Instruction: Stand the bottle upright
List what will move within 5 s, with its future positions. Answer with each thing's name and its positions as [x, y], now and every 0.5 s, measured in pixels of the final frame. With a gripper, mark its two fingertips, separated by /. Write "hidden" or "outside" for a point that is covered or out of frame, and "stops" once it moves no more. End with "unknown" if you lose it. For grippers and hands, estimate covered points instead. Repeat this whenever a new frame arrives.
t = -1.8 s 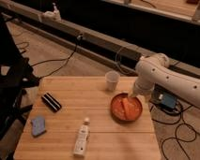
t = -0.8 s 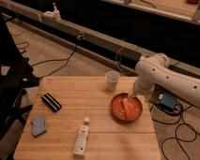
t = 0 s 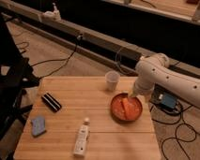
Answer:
robot's right gripper: [131, 98]/[149, 101] [127, 99]/[144, 101] [108, 99]/[125, 102] [99, 100]/[116, 103] [101, 100]/[117, 104] [96, 105]/[112, 109] [89, 113]/[105, 115] [83, 119]/[99, 121] [80, 122]/[95, 122] [79, 122]/[94, 122] [84, 121]/[88, 121]

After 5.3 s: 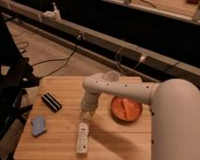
white labeled plastic bottle: [83, 136] [84, 117] [83, 106] [82, 98] [85, 98] [88, 96] [87, 95] [85, 94] [85, 93] [87, 94] [90, 95]
robot's right gripper: [86, 117]/[88, 117] [89, 95]/[90, 95] [89, 83]/[90, 83] [89, 83]/[90, 83] [90, 83]/[92, 83] [93, 83]/[94, 83] [93, 80]/[94, 80] [88, 79]/[89, 79] [89, 79]/[90, 79] [92, 80]/[93, 80] [94, 81]/[96, 81]

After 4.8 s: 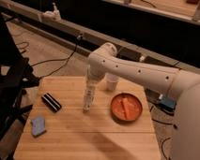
white labeled plastic bottle: [89, 96] [92, 94] [92, 94] [91, 96] [92, 93] [93, 91] [94, 90] [94, 90] stops
robot's right gripper: [93, 81]/[95, 81] [96, 80]/[97, 80] [96, 81]/[97, 81] [91, 82]/[99, 82] [95, 79]/[98, 79] [96, 79]/[97, 78] [97, 77]/[98, 77] [96, 79]/[100, 79] [87, 81]/[103, 80] [91, 80]/[101, 79] [94, 80]/[98, 80]

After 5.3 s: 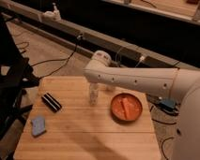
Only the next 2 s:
robot's right gripper: [94, 80]/[98, 80] [94, 80]/[98, 80] [93, 80]/[101, 79] [87, 80]/[107, 78] [82, 80]/[103, 81]

